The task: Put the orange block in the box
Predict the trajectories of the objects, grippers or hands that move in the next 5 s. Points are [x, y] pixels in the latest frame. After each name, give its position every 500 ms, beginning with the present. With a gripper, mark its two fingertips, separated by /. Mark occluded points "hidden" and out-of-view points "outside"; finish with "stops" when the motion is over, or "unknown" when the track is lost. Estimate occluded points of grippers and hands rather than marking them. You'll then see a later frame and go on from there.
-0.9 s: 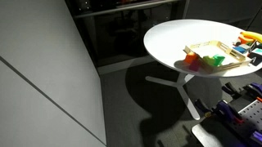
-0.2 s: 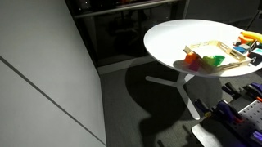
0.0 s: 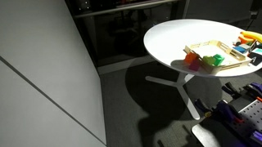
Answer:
gripper: outside/[254, 19] [234, 16]/[227, 25] [210, 24]/[204, 32] [198, 36]/[192, 43] [196, 41]/[191, 47] [196, 42]/[191, 49] [196, 43]/[191, 50] [194, 47]/[189, 55] [194, 50]/[188, 57] [193, 51]/[188, 58] [193, 53]/[188, 59]

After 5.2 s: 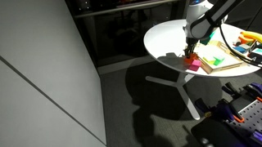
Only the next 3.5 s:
orange block: [191, 58] [193, 53] [196, 47] [200, 48] [204, 52] [207, 55] stops
gripper: [192, 53]/[188, 58] [191, 49]/[187, 53] [194, 42]/[190, 45] [209, 41]/[204, 45] [219, 36]/[210, 43] [219, 32]/[210, 40] [221, 36]/[213, 43] [224, 38]/[217, 44]

